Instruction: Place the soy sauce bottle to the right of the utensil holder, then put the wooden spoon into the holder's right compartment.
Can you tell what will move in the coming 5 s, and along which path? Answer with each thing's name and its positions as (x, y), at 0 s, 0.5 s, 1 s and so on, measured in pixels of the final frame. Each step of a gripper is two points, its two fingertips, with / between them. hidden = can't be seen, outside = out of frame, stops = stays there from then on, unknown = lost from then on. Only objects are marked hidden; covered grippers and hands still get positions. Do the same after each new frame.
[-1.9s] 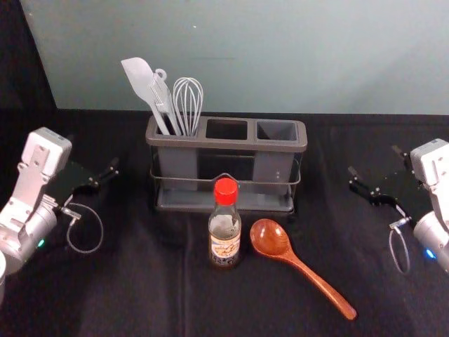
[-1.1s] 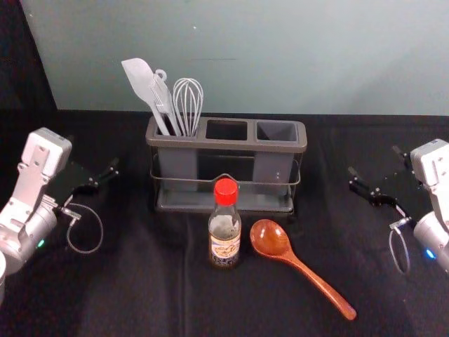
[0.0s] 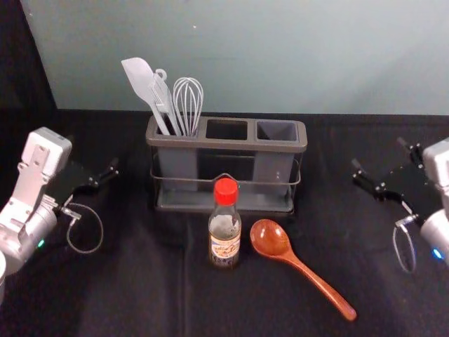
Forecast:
soy sauce bottle with red cap: (224, 225) (224, 225) (224, 225) (224, 225) (224, 225) (224, 225) (224, 225) (224, 225) (224, 226) (234, 220) (265, 218)
robot's right gripper: (355, 164)/(397, 142) (358, 181)/(400, 156) (309, 222)/(339, 187) (252, 229)/(277, 187) (223, 222)/(247, 181) (205, 214)/(230, 175) (199, 213)/(224, 175) (202, 207)/(220, 179) (207, 200)/(217, 185) (211, 194)/(221, 179) (259, 189)/(270, 174)

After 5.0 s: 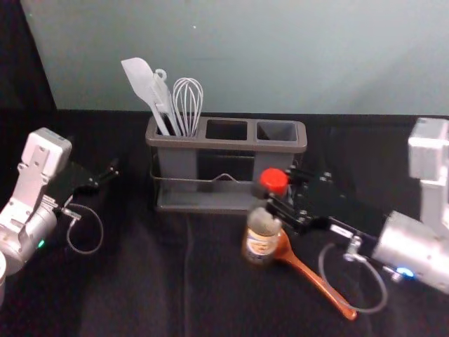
soy sauce bottle with red cap: (265, 218) (333, 214) (357, 199) (347, 177) (339, 166) (335, 164) (333, 164) stops
robot's right gripper: (259, 189)/(270, 174) (328, 182)/(341, 169) (352, 165)/(365, 154) (342, 141)/(355, 131) (333, 133)/(346, 124) (330, 131)/(342, 123) (326, 131)/(339, 123) (325, 133)/(337, 125) (320, 136)/(341, 121) (316, 140)/(347, 118) (321, 132)/(356, 105)

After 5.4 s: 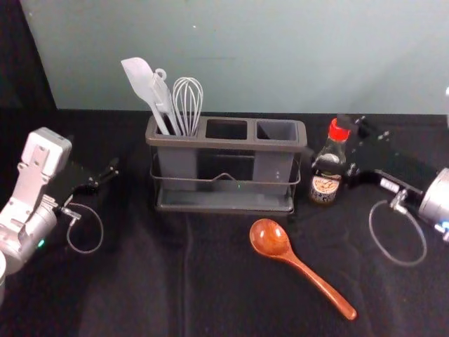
robot's right gripper: (303, 156)/(336, 123) (262, 202)/(292, 169) (248, 245)/(279, 215) (256, 253)/(285, 222) (258, 255)/(286, 224) (254, 255)/(282, 225) (253, 255)/(280, 225) (250, 254)/(277, 224) (250, 255)/(277, 224) (250, 255)/(277, 224) (252, 252)/(275, 227)

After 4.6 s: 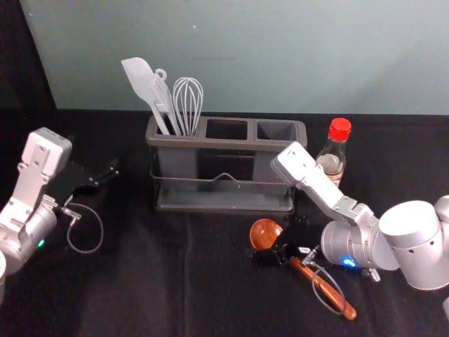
wooden spoon: (296, 263) (296, 263) (293, 257) (289, 230) (290, 161) (280, 116) (270, 71) (265, 57) (262, 64) (260, 71) (265, 85)
robot's right gripper: (250, 255)/(277, 224) (252, 252)/(275, 227) (249, 245)/(272, 218) (243, 212)/(269, 183) (247, 138)/(282, 108) (240, 61)/(280, 31) (229, 27)/(267, 1) (222, 26)/(258, 2) (217, 34)/(252, 11) (219, 45)/(254, 22) (232, 55)/(267, 30)

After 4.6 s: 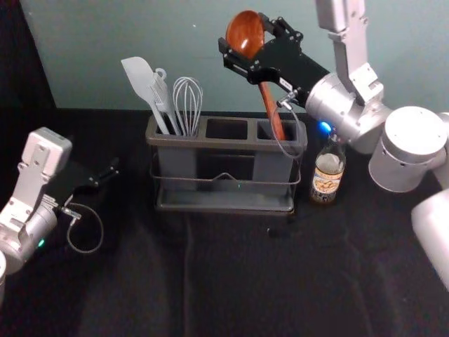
wooden spoon: (260, 72) (266, 89) (272, 105) (277, 119) (276, 124) (275, 130) (275, 131) (265, 131) stops
robot's right gripper: (222, 46)/(257, 23) (236, 59)/(271, 34) (250, 84)/(284, 60) (255, 97)/(288, 74) (255, 106)/(288, 84) (253, 110)/(285, 88) (252, 111)/(285, 89) (250, 112)/(288, 87) (257, 111)/(298, 86) (272, 145)/(315, 119) (296, 195)/(343, 167)

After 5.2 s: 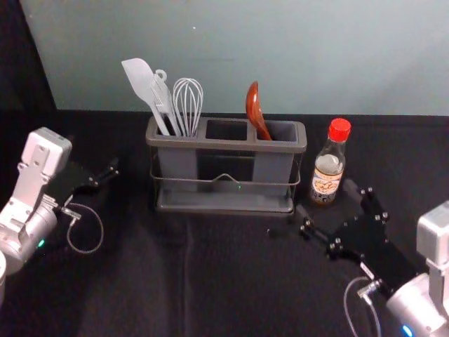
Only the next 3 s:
robot's right gripper: (299, 212)/(345, 186) (322, 219)/(367, 201) stops

